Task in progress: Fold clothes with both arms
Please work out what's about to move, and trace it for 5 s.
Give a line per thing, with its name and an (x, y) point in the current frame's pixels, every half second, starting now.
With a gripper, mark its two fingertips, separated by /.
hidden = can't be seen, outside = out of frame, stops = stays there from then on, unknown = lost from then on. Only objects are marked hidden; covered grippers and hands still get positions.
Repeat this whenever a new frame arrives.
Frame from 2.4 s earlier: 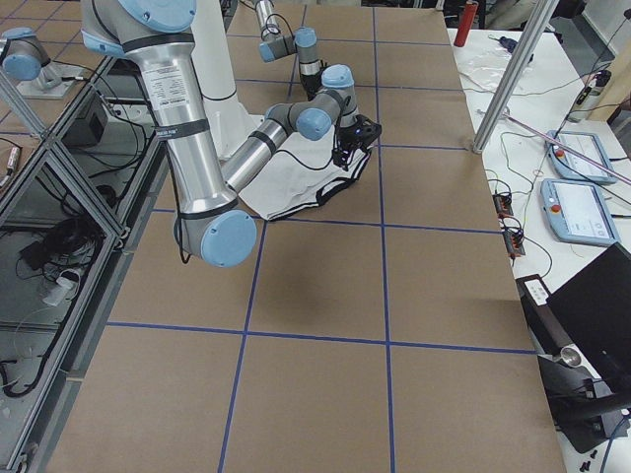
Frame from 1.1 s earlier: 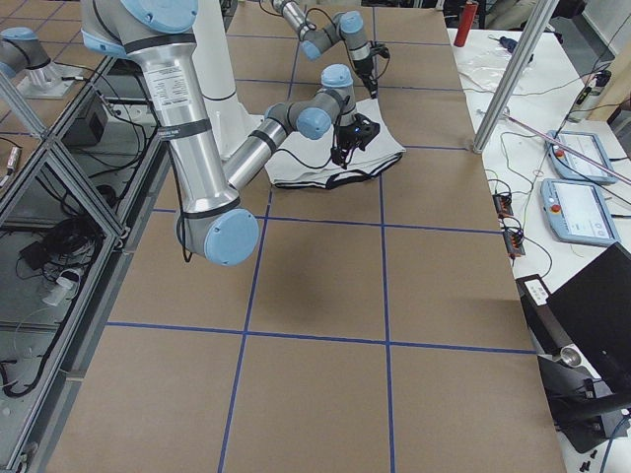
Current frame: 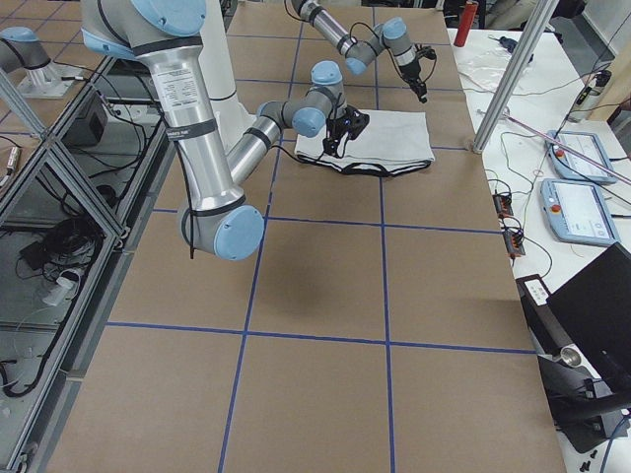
robot's left gripper: (420, 100)/(424, 103) (406, 94)/(410, 97) (405, 93)/(409, 95) (405, 93)/(409, 95) (405, 92)/(409, 95) (405, 92)/(409, 95) (405, 92)/(408, 94) (401, 89)/(405, 91) (374, 93)/(378, 93) (328, 104)/(333, 105) (313, 108)/(318, 110)
robot's right gripper: (345, 136)/(331, 154) (323, 131)/(309, 146) (314, 135)/(299, 149) (312, 140)/(298, 153) (313, 143)/(299, 156) (313, 147)/(300, 157) (310, 152)/(304, 156) (310, 148)/(309, 149) stops

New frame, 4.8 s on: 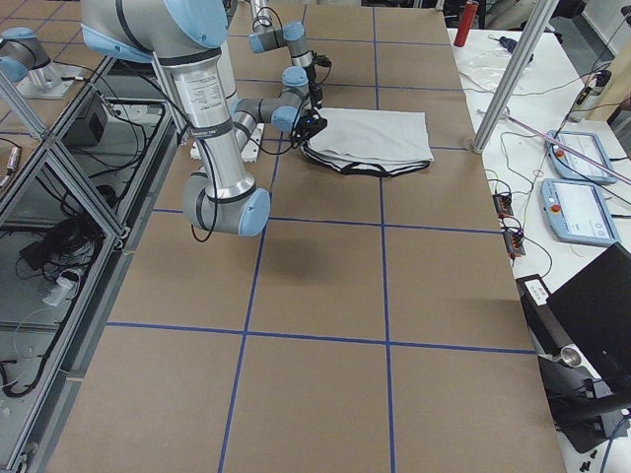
grey shirt with black trim: (367, 141) (367, 141) (367, 141) (367, 141) (367, 141) (366, 141) (360, 142) (353, 143) (346, 143) stops
robot's left gripper: (315, 107)/(321, 110) (308, 106)/(313, 109) (302, 106)/(307, 110) (300, 108)/(304, 111) (301, 109)/(303, 111) (302, 108)/(302, 108) (292, 102)/(292, 102) (270, 94)/(270, 94) (286, 83)/(286, 83) (324, 84)/(324, 84) (350, 92)/(350, 92)
robot's right gripper: (308, 145)/(307, 146) (308, 145)/(306, 146) (307, 145)/(306, 146) (307, 145)/(306, 146) (308, 145)/(307, 146) (308, 145)/(307, 146) (300, 146)/(299, 147) (278, 138)/(277, 139) (297, 128)/(296, 129) (331, 131)/(329, 132) (356, 139)/(355, 139)

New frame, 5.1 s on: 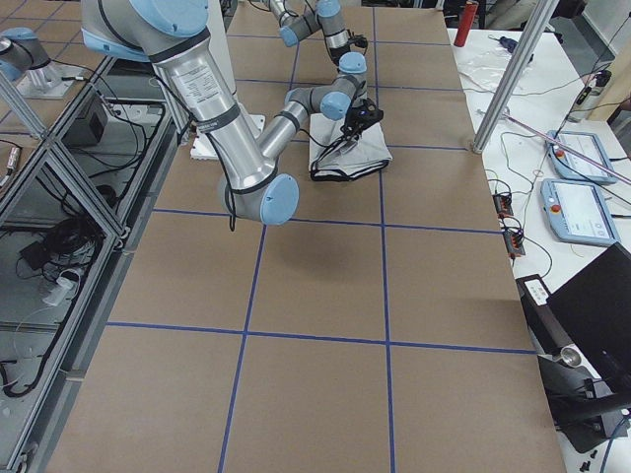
robot's left gripper: (353, 94)/(353, 94) (382, 97)/(384, 98) (399, 88)/(403, 91) (395, 56)/(394, 60) (379, 17)/(374, 22) (379, 1)/(373, 8) outside/(371, 5) outside outside stops
robot's right gripper: (360, 140)/(359, 141) (396, 140)/(386, 149) (420, 149)/(407, 165) (420, 196)/(414, 219) (390, 254)/(391, 284) (379, 256)/(380, 287) (367, 255)/(368, 286) (360, 263)/(360, 294) (350, 273)/(347, 305) (342, 284)/(337, 316) (345, 299)/(341, 331)

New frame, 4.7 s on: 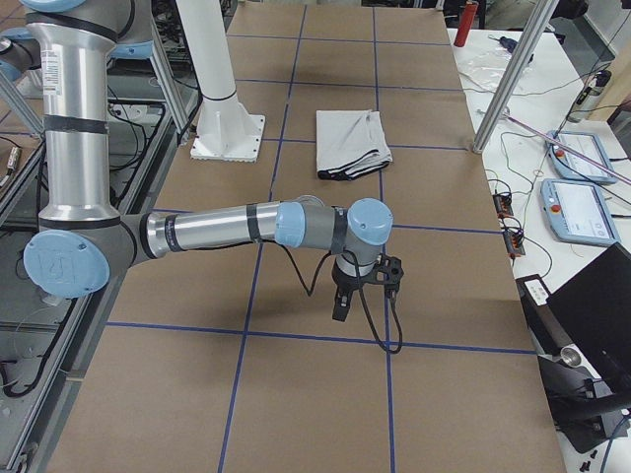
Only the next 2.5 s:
robot's right gripper: (341, 289)/(335, 321) (347, 301)/(343, 333) (348, 294)/(345, 327) (348, 290)/(345, 323) stops

